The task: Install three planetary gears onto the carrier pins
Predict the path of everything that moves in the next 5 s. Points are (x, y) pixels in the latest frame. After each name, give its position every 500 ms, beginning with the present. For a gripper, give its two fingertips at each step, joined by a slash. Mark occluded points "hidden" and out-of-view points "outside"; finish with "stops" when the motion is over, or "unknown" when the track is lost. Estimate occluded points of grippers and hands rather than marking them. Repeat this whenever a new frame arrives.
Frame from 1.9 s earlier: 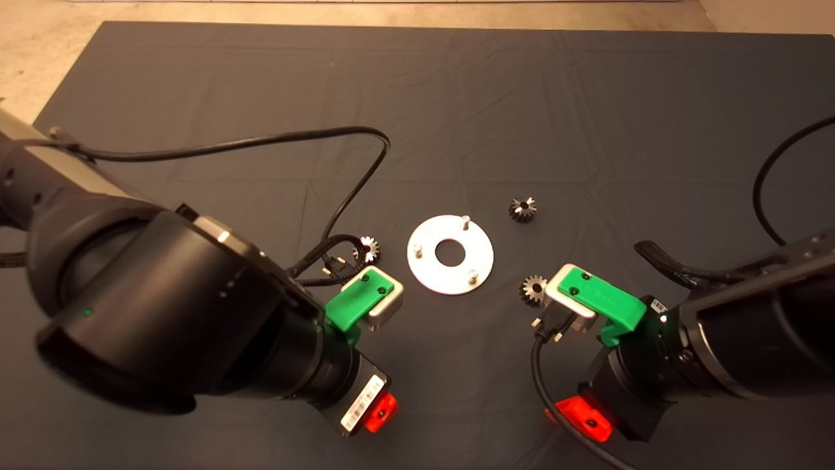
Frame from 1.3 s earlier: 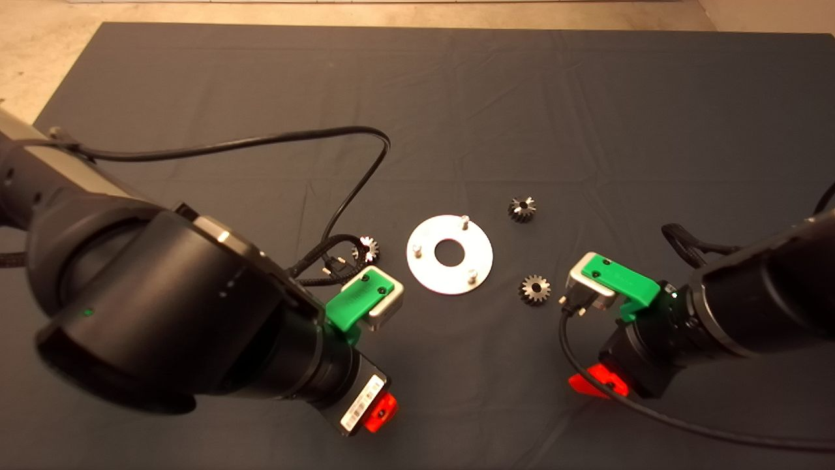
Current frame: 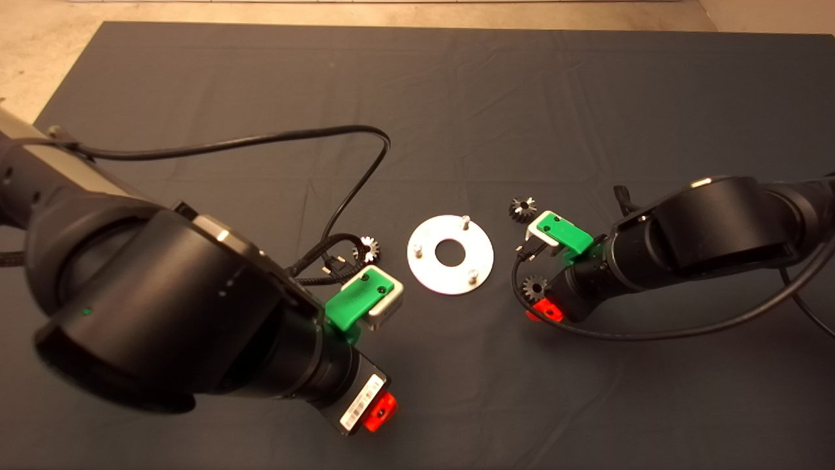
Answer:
robot's right gripper: (532, 309)/(572, 270) (537, 316)/(577, 278) (534, 316)/(574, 281) (533, 319)/(567, 288) (527, 316)/(557, 288) (524, 304)/(550, 280) (526, 297)/(549, 278) (528, 300)/(547, 285) (529, 301)/(545, 287) (529, 299)/(545, 286) (525, 300)/(539, 288)

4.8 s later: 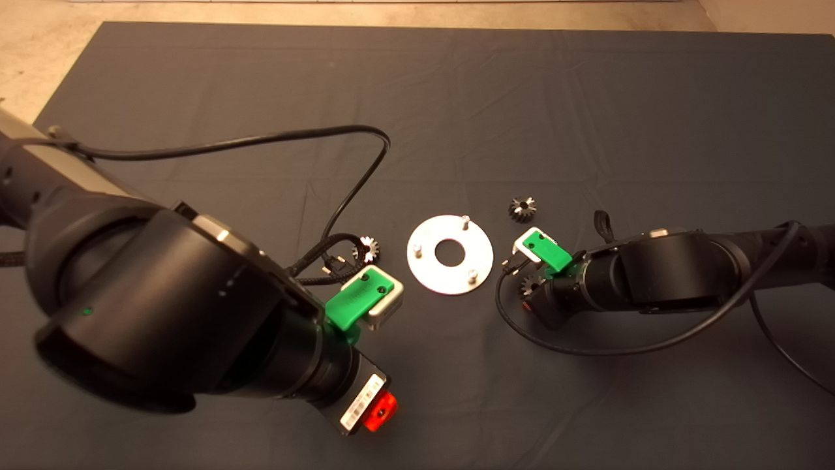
small metal gear: (534, 289) (526, 278) (521, 265) (516, 255) (503, 261) (489, 267) (478, 274) (476, 280) (476, 278) (466, 277) (468, 272)
robot's right gripper: (529, 299)/(543, 287) (519, 296)/(532, 284) (522, 275)/(535, 263) (518, 263)/(532, 251) (499, 273)/(513, 261) (493, 276)/(507, 263) (477, 287)/(490, 274) (475, 293)/(488, 281) (475, 290)/(487, 277) (461, 289)/(474, 276) (464, 284)/(477, 272)

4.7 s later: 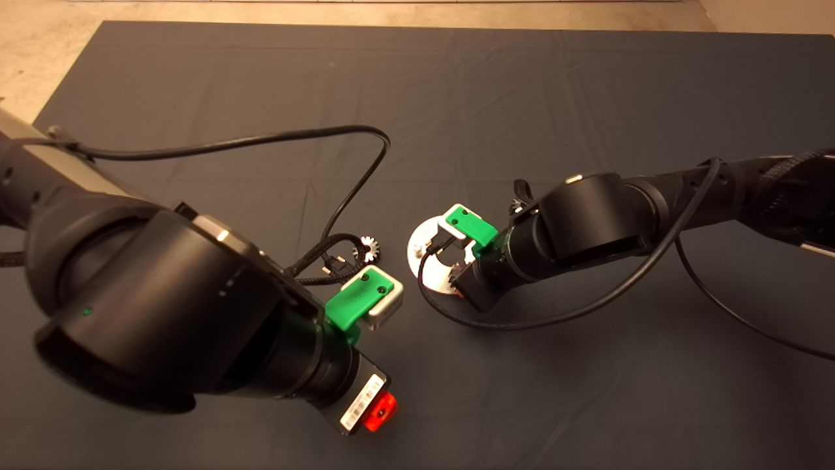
small metal gear: (462, 277) (474, 268) (477, 266) (478, 266) (476, 270) (475, 272) stops
robot's right gripper: (460, 287)/(473, 274) (471, 281)/(483, 268) (474, 277)/(487, 265) (477, 276)/(489, 264) (475, 279)/(487, 267) (474, 282)/(487, 270) stops

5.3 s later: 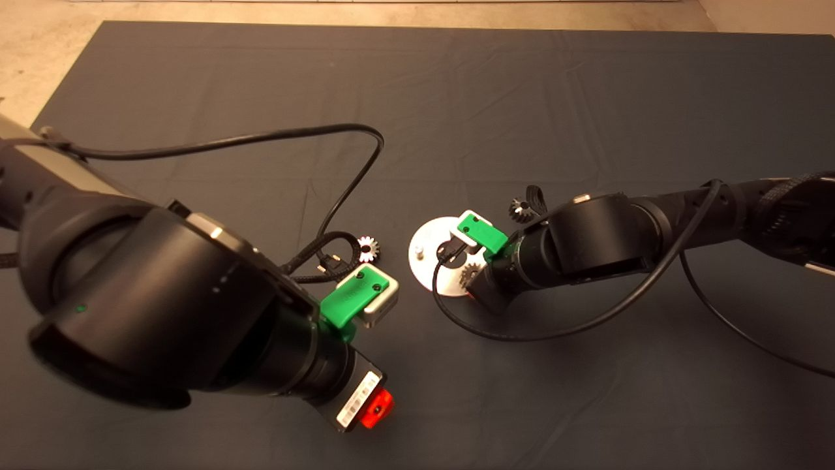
robot's right gripper: (471, 289)/(489, 270) (470, 265)/(488, 245) (491, 235)/(511, 215) (532, 200)/(558, 179) (537, 214)/(565, 193) (526, 233)/(553, 215) (510, 223)/(537, 208) (514, 217)/(541, 202) (516, 216)/(539, 203) stops

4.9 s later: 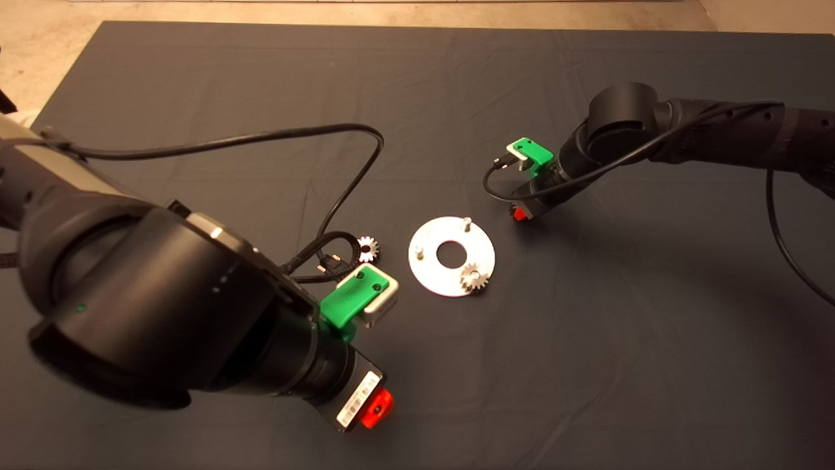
small metal gear: (522, 209) (515, 204) (505, 201) (487, 202) (481, 207) (476, 214) (480, 219) (477, 221) (472, 215) stops
robot's right gripper: (519, 214)/(534, 206) (519, 214)/(533, 206) (500, 191)/(513, 182) (485, 204)/(498, 195) (478, 196)/(491, 187) (475, 216)/(487, 206) (482, 223)/(494, 212) (479, 223)/(491, 212) (472, 215)/(484, 204) stops

